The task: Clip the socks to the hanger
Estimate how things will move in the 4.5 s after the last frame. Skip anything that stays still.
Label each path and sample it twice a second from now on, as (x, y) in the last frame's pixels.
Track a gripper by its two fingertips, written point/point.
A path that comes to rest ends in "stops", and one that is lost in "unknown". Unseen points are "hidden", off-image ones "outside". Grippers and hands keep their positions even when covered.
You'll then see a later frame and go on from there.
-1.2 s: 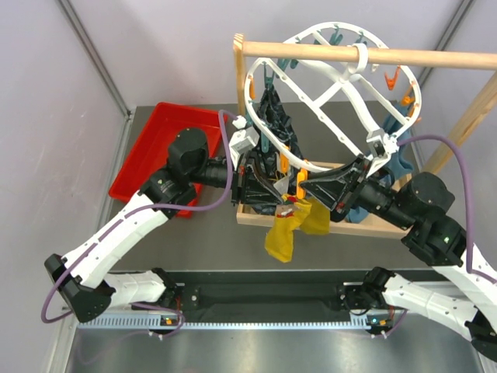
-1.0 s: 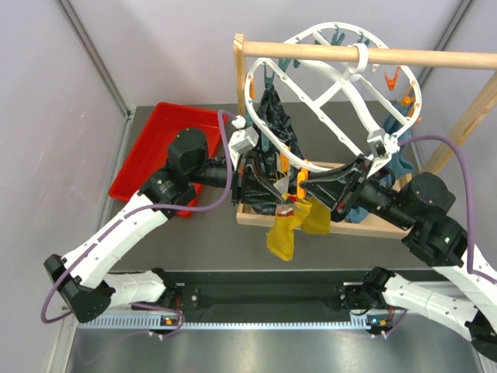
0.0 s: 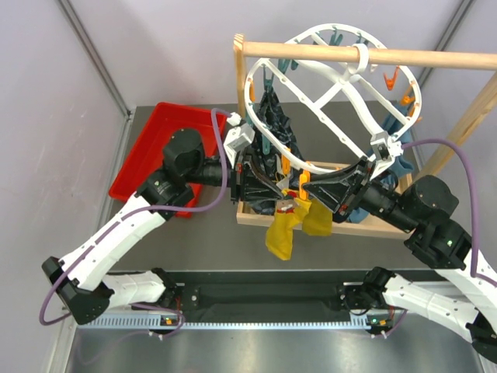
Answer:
yellow sock with red trim: (286, 226) (282, 225) (286, 226) (289, 226) (286, 231) (293, 216) (301, 206) (303, 207) (305, 202) (306, 200)
white round clip hanger: (333, 98) (333, 98) (333, 98) (333, 98) (346, 98) (352, 98) stops
yellow sock with red trim: (318, 213) (318, 213) (318, 213) (318, 213) (325, 214) (328, 208) (328, 213) (328, 217) (329, 209) (329, 204)
robot's left gripper: (283, 195)/(283, 195) (283, 194)/(283, 194) (288, 198)/(288, 198) (287, 197)/(287, 197) (288, 197)/(288, 197) (287, 196)/(287, 196) (278, 185)/(283, 190) (252, 189)/(260, 195) (228, 199)/(236, 200) (226, 216)/(233, 215)
robot's right gripper: (304, 183)/(306, 180) (304, 183)/(306, 180) (304, 183)/(306, 180) (304, 184)/(306, 180) (300, 194)/(304, 186) (302, 201)/(309, 188) (306, 203)/(315, 188) (295, 233)/(300, 205) (244, 261)/(257, 233) (270, 233)/(294, 221)

